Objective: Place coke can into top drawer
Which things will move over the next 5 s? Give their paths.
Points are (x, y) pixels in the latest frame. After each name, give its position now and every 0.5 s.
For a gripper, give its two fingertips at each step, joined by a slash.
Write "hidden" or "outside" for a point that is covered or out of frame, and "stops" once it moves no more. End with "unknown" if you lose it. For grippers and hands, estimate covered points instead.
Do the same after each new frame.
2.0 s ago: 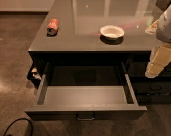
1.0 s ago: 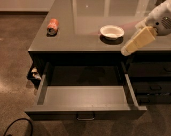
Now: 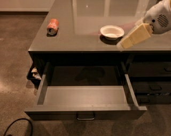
robot gripper: (119, 48)/(135, 25) (103, 32)/(123, 17) (86, 20)/(108, 10) (73, 13)/(96, 5) (69, 13)/(92, 6) (53, 16)/(77, 9) (40, 19)/(66, 14) (33, 22)/(63, 19) (36, 20)/(68, 22) (38, 19)/(70, 22) (38, 19)/(70, 23)

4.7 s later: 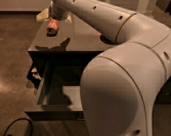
robot gripper: (38, 19)/(70, 22) (38, 19)/(70, 24) (40, 18)/(70, 25) (40, 19)/(69, 27) (38, 19)/(67, 28) (37, 19)/(65, 28) (36, 20)/(64, 28) (36, 21)/(63, 28) (37, 22)/(60, 27) (37, 25)/(59, 29) (38, 28)/(58, 31)

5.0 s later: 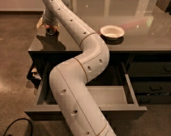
red coke can: (52, 27) (50, 27) (53, 23) (56, 16) (57, 7) hidden (72, 0) (70, 1) (65, 2) (66, 27) (67, 52)
robot gripper: (38, 28)/(58, 31) (43, 28)/(56, 30) (47, 24)/(59, 26) (49, 18)/(63, 19) (50, 7)/(64, 9) outside outside outside (60, 5)/(70, 1) (62, 31)/(71, 26) (64, 58)/(72, 52)

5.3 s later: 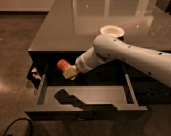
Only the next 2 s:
red coke can: (67, 69) (70, 77) (71, 80) (72, 81) (73, 81)
robot gripper: (65, 76)/(72, 69) (68, 83)/(75, 76) (68, 85)/(75, 79) (69, 86)/(76, 80) (69, 87)/(76, 81)

